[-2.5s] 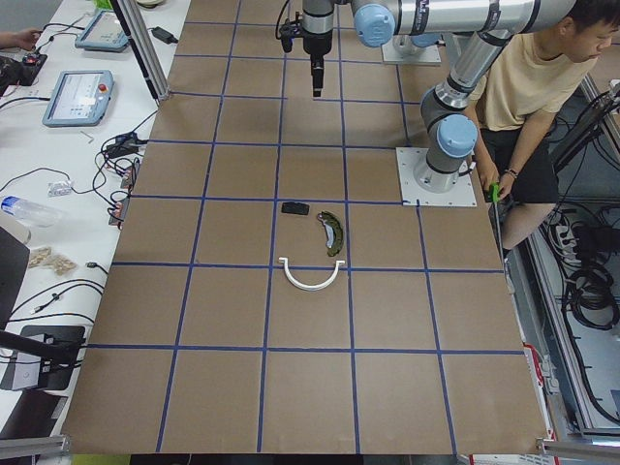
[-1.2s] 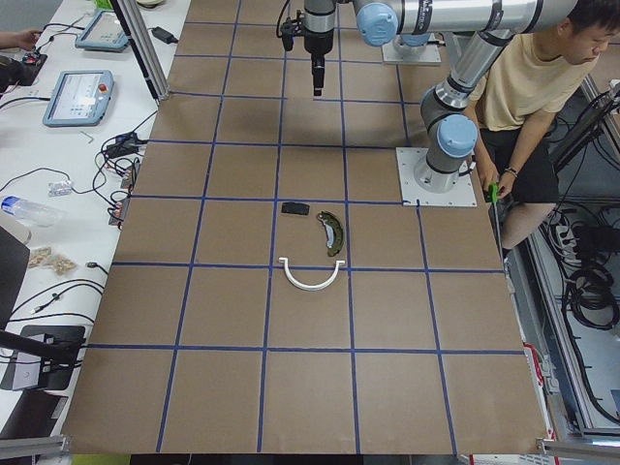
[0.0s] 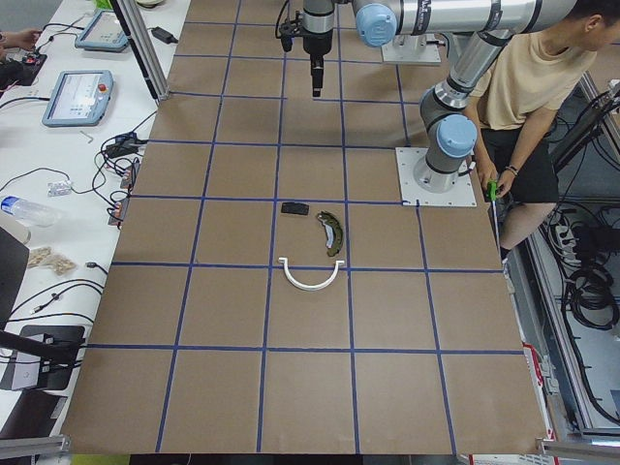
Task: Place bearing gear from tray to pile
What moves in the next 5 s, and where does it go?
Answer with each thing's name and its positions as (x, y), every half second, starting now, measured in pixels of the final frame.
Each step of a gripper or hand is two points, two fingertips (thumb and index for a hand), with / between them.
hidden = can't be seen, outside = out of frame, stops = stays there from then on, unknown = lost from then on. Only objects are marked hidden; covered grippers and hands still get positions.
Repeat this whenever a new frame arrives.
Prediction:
small black bearing gear: hidden hidden hidden hidden hidden hidden hidden (276, 31) (281, 51) (290, 83) (290, 90)
green-handled reacher tool: (503, 258) (509, 268) (510, 269) (522, 263) (539, 254) (550, 248) hidden hidden hidden (614, 120) (607, 121)
hand of person in yellow shirt on the left: (494, 181)/(487, 190) (494, 179)/(487, 188) (493, 178)/(487, 187) (494, 172)/(488, 182) (495, 165)/(489, 176) (518, 152)/(513, 163) (591, 123)/(591, 135) outside outside (610, 116)/(613, 127) (597, 116)/(600, 126)
hand of person in yellow shirt on the right: (498, 186)/(497, 198) (498, 184)/(498, 196) (498, 183)/(497, 195) (503, 159)/(501, 171) (509, 129)/(506, 140) (519, 98)/(515, 109) (538, 67)/(535, 77) outside outside outside outside
robot's right gripper: outside outside outside outside outside outside outside (275, 18)/(278, 15) (282, 56)/(286, 53) (290, 88)/(294, 85) (284, 91)/(296, 84)

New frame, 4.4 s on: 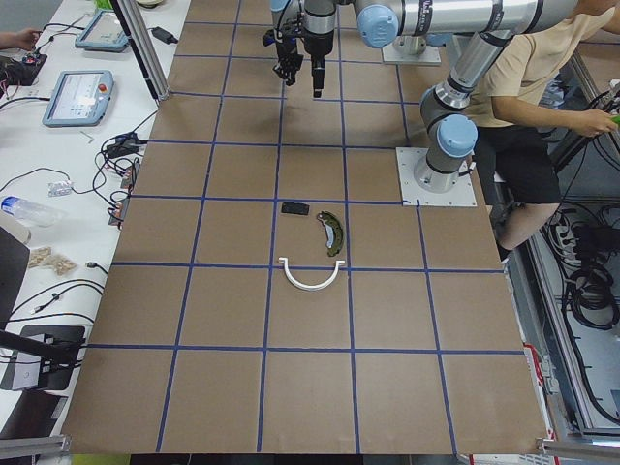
small black bearing gear: (290, 82) (290, 89) (290, 96) (290, 98) (290, 98) (290, 98) (290, 98) (290, 98) (290, 98) (288, 98) (277, 101)
green-handled reacher tool: (615, 120) (608, 121) (601, 122) (599, 122) (599, 122) (599, 121) (599, 121) (599, 122) stops
hand of person in yellow shirt on the left: (612, 116)/(615, 127) (599, 116)/(602, 126) (586, 116)/(589, 126) (583, 116)/(586, 126) (582, 116)/(585, 126) (582, 114)/(585, 124) (582, 114)/(585, 124) (582, 116)/(585, 126) (582, 118)/(585, 127) (583, 119)/(586, 129) (589, 120)/(591, 130)
robot's left gripper: (317, 98)/(316, 80) (315, 99)/(314, 80) (311, 102)/(310, 83) (295, 103)/(295, 84) (285, 100)/(287, 83) (281, 99)/(286, 83) (281, 102)/(287, 87) (283, 105)/(288, 93) (286, 105)/(290, 96) (287, 104)/(290, 98) (286, 100)/(287, 96)
robot's right gripper: (290, 85)/(294, 82) (286, 92)/(296, 85) (272, 67)/(287, 57) (268, 19)/(277, 6) outside outside outside outside outside stops

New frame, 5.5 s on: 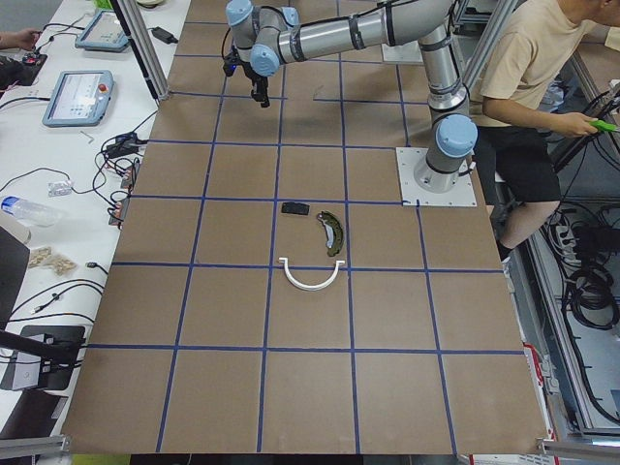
small black bearing gear: (265, 104) (259, 143) (266, 178) (281, 211) (291, 222) (296, 224) stops
small black bearing gear: hidden hidden hidden (274, 50) (279, 73) (285, 97) (284, 102) stops
hand of person in yellow shirt on the left: (595, 120)/(597, 131) (610, 120)/(609, 132) (617, 121)/(616, 134) (618, 122)/(618, 135) outside outside outside outside outside outside outside
robot's left gripper: (266, 107)/(267, 103) (257, 142)/(258, 138) (266, 184)/(267, 178) (284, 215)/(284, 209) (292, 227)/(292, 221) (296, 227)/(296, 221) (295, 230)/(295, 213) (273, 209)/(272, 186) (258, 144)/(261, 125) (268, 112)/(272, 95) (275, 107)/(280, 91)
robot's right gripper: outside outside outside (275, 38)/(277, 36) (282, 81)/(285, 78) (287, 102)/(290, 99) (275, 93)/(283, 84) (272, 36)/(280, 23) outside outside outside

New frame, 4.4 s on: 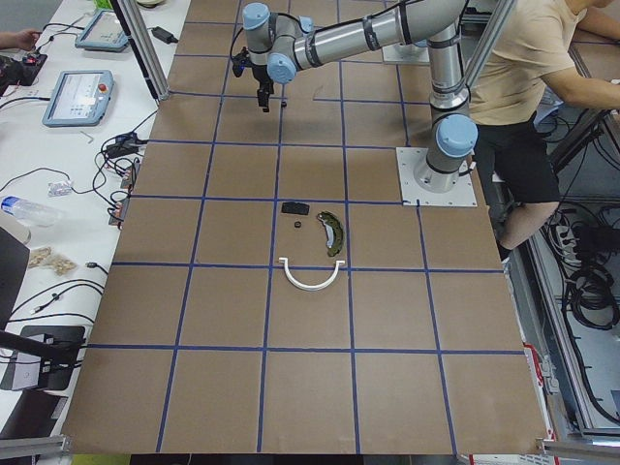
small black bearing gear: (284, 104) (284, 104) (284, 104) (284, 104) (282, 106) (272, 125) (261, 143) (264, 168) (275, 196) (286, 224) (293, 231)
robot's left gripper: (266, 114)/(270, 97) (274, 106)/(280, 90) (278, 113)/(283, 97) (280, 113)/(285, 99) (282, 110)/(283, 105) (274, 110)/(275, 106) (258, 138)/(260, 133) (264, 182)/(264, 176) (282, 214)/(282, 208) (290, 227)/(290, 220) (295, 231)/(295, 224)

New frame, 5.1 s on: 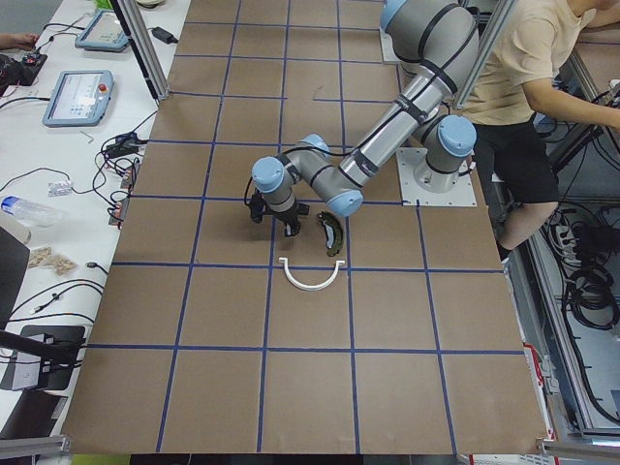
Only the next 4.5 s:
robot's left gripper: (297, 232)/(296, 226) (298, 234)/(298, 227) (300, 236)/(300, 222) (290, 231)/(290, 206) (279, 178)/(277, 153) (275, 123)/(276, 100) (281, 95)/(281, 75) (284, 85)/(287, 66) (284, 86)/(289, 67) (284, 90)/(288, 70)

